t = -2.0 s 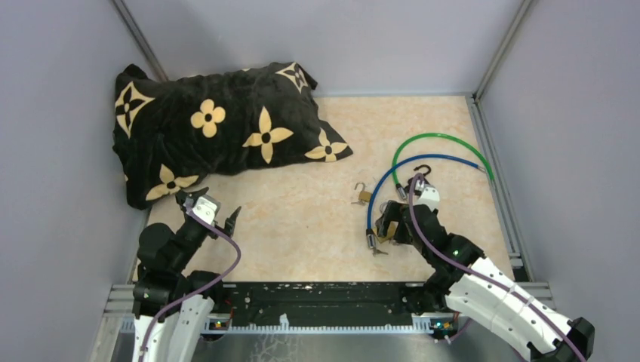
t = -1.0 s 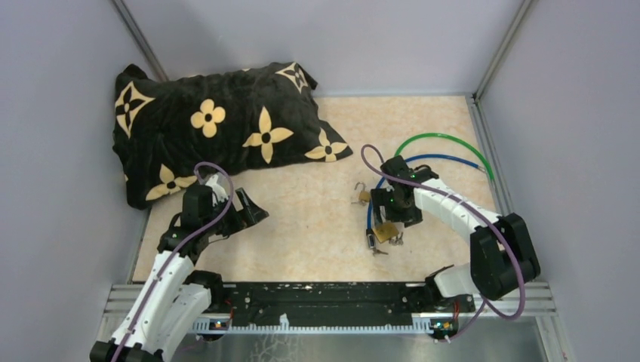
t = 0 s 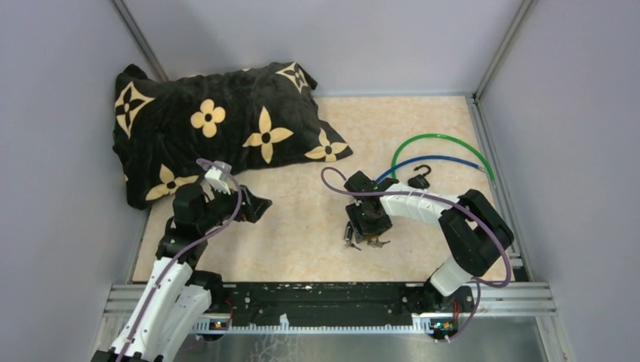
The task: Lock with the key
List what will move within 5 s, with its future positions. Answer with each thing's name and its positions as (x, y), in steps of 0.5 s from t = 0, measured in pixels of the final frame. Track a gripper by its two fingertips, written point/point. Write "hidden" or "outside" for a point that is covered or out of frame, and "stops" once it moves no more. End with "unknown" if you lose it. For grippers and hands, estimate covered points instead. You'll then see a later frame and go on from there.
large brass padlock: (370, 230) (341, 235) (327, 237) (322, 231) (323, 227) (321, 216) (319, 211) (319, 212) (317, 205) (313, 195) (313, 191)
large padlock's keys: (378, 242) (351, 252) (341, 258) (339, 253) (341, 246) hidden hidden hidden hidden hidden hidden
robot's left gripper: (250, 195)/(271, 201) (291, 205)/(289, 236) (314, 203)/(302, 232) (318, 208)/(312, 224) (317, 221)/(317, 221) (308, 204)/(308, 204) (307, 209)/(307, 209) (305, 206)/(305, 211) (294, 195)/(295, 207) (295, 201)/(295, 201) (297, 197)/(297, 197)
robot's right gripper: (361, 239)/(377, 233) (337, 249)/(349, 242) (327, 252)/(334, 242) (326, 249)/(331, 238) (326, 247)/(332, 235) (329, 222)/(342, 202) (317, 219)/(322, 201) (315, 216)/(315, 213) (314, 207)/(314, 204) (309, 199)/(309, 195) (307, 194)/(308, 190)

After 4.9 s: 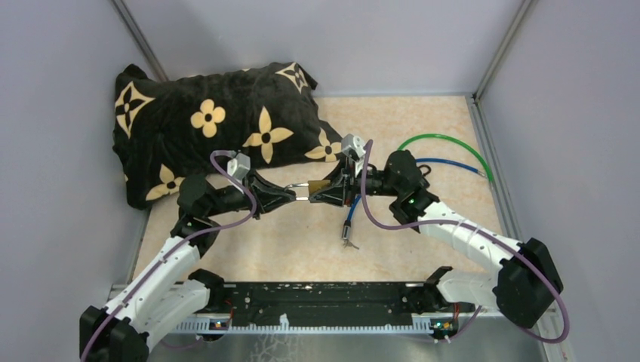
large brass padlock: (313, 191) (314, 190) (315, 184) (314, 180) (316, 184) (313, 183) (310, 177) (307, 169) (305, 177) (299, 195) (294, 197)
robot's left gripper: (297, 197)/(297, 197) (299, 199)/(299, 199) (303, 190)/(303, 190) (308, 190)/(308, 190) (309, 199)/(309, 199) (303, 194)/(303, 194) (299, 186)/(299, 186) (299, 177)/(299, 177) (295, 180)/(295, 180) (283, 200)/(283, 200) (280, 201)/(280, 201)
robot's right gripper: (307, 195)/(308, 191) (311, 193)/(311, 189) (308, 186)/(308, 182) (307, 181)/(307, 177) (308, 189)/(308, 184) (306, 186)/(306, 181) (302, 181)/(302, 177) (296, 173)/(297, 168) (295, 177)/(295, 172) (321, 198)/(327, 175) (317, 207)/(319, 189)

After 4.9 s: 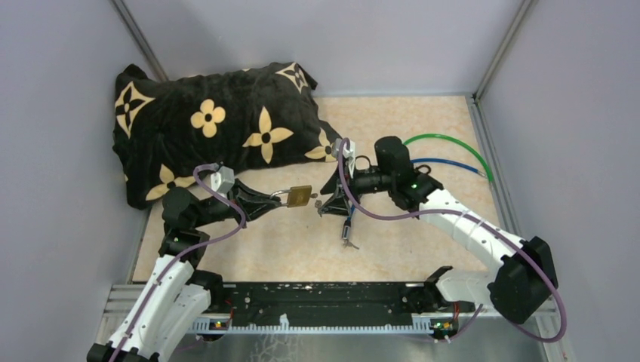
large brass padlock: (294, 197) (294, 198) (293, 202) (276, 199) (266, 214) (264, 223) stops
large padlock's keys: (317, 202) (316, 201) (316, 208) (312, 213) (289, 216) (266, 210) (261, 218) (256, 225) stops
robot's left gripper: (280, 200)/(280, 200) (280, 201)/(280, 201) (279, 199)/(279, 199) (270, 181)/(270, 181) (259, 212)/(260, 212) (229, 218)/(243, 199) (210, 208)/(227, 190) (216, 197)/(234, 183) (222, 192)/(241, 182) (225, 193)/(243, 184) (227, 191)/(246, 185)
robot's right gripper: (318, 208)/(320, 191) (311, 200)/(311, 195) (311, 203)/(311, 203) (327, 216)/(327, 216) (280, 217)/(281, 217) (262, 204)/(262, 204) (253, 219)/(263, 214) (334, 170)/(359, 165) (352, 194)/(367, 184) (360, 171)/(382, 166) (372, 171)/(390, 175)

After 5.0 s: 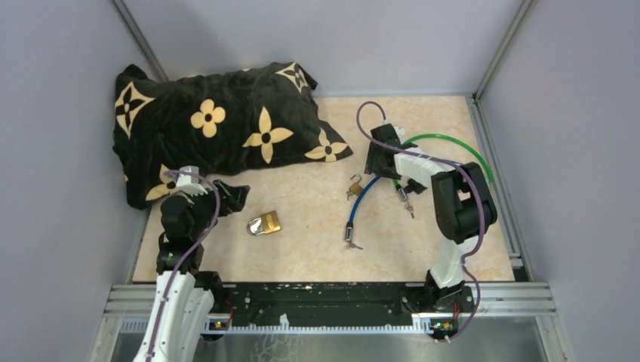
blue cable lock: (403, 188) (406, 184) (354, 138) (319, 124) (305, 127) (303, 162) (317, 185) (313, 181) (308, 174) (297, 166) (281, 159)
blue cable lock's keys: (353, 246) (403, 248) hidden hidden (301, 200) (302, 216) (305, 235) (309, 236) (306, 237) (296, 225) (283, 219)
robot's left gripper: (227, 189)/(248, 186) (230, 181)/(246, 208) (275, 175)/(287, 189) (284, 158)/(293, 167) (288, 163)/(288, 163) (285, 179)/(286, 180) (290, 193)/(291, 194) (290, 193)/(291, 195) (288, 200)/(289, 202) (284, 202)/(291, 209) (283, 202)/(283, 202)
robot's right gripper: (371, 172)/(389, 176) (378, 177)/(379, 177) (331, 141)/(332, 141) (281, 135)/(282, 135) (269, 139)/(271, 139) (322, 161)/(341, 136) (339, 195)/(354, 174) (348, 185)/(357, 178) (344, 165)/(346, 164) (332, 146)/(333, 146) (328, 137)/(330, 136)

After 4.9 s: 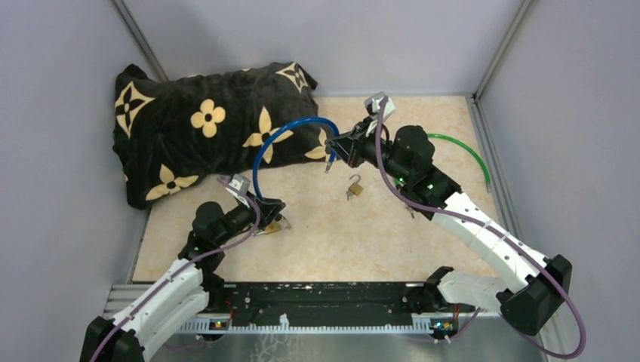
blue cable lock: (289, 160) (224, 151) (180, 152) (168, 155) (162, 157) (164, 161) (157, 166) stops
blue cable lock's keys: (285, 222) (265, 193) (249, 176) (246, 178) (240, 176) (239, 183) (236, 179) (236, 175) (243, 179) stops
robot's left gripper: (282, 201)/(284, 203) (247, 155)/(248, 156) (199, 157)/(200, 159) (193, 159)/(194, 160) (190, 158)/(190, 160) (187, 157)/(188, 158) (187, 158)/(187, 158) (189, 158)/(189, 159) stops
robot's right gripper: (328, 138)/(330, 138) (276, 132)/(278, 131) (218, 130)/(219, 128) (207, 139)/(208, 136) (204, 143)/(205, 141) (207, 155)/(207, 153) (209, 169)/(212, 157) (216, 184)/(221, 145) (209, 156)/(209, 153) (238, 180)/(243, 155) (241, 182)/(242, 162)

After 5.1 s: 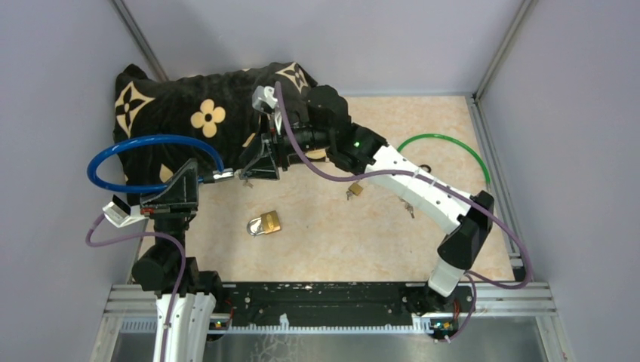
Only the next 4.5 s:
blue cable lock: (159, 165) (160, 165) (167, 157) (173, 155) (200, 164) (260, 183) (304, 209) (311, 219) stops
blue cable lock's keys: (243, 178) (241, 174) (243, 180) (252, 180) (275, 186) (306, 192) (319, 206) (316, 213) (311, 215) (311, 215)
robot's left gripper: (192, 159)/(192, 160) (192, 159)/(192, 160) (196, 157)/(196, 157) (204, 155)/(204, 155) (190, 152)/(191, 152) (256, 186)/(257, 185) (303, 229)/(305, 228) (285, 227)/(303, 221) (266, 210)/(279, 200) (257, 200)/(269, 192)
robot's right gripper: (239, 176)/(239, 160) (238, 180)/(238, 176) (236, 181)/(237, 180) (243, 175)/(243, 174) (295, 183)/(295, 182) (312, 187)/(312, 186) (321, 208)/(321, 207) (314, 213)/(315, 213) (310, 206)/(334, 197) (349, 184)/(370, 188)

